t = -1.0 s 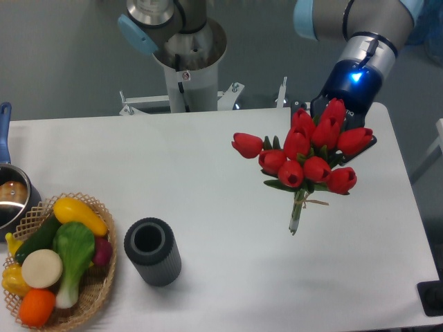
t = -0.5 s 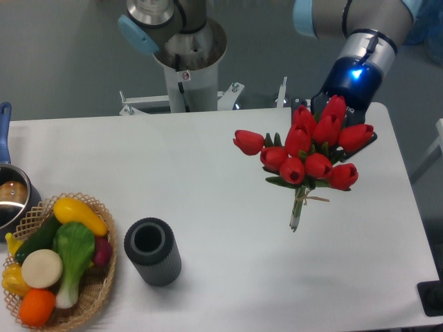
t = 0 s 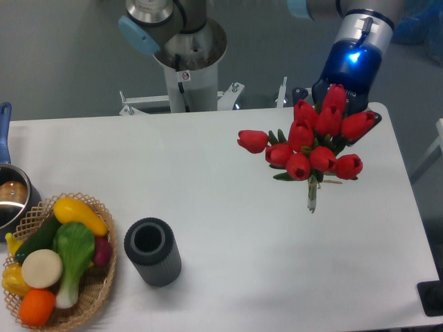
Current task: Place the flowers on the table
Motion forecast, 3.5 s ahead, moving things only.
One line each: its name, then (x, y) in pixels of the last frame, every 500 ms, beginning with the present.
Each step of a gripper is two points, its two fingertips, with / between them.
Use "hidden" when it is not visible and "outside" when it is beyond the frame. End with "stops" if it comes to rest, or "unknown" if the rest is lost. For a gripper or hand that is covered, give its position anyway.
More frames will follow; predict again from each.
red tulip bouquet: (314, 144) (307, 166) (267, 188) (245, 197) (239, 205) (239, 210) stops
gripper: (326, 166)/(305, 158) (325, 170)/(305, 166) (288, 184)/(271, 179) (266, 189)/(252, 182) (254, 197)/(242, 189) (253, 200)/(240, 192) (257, 203)/(239, 192) (296, 204)/(257, 189)

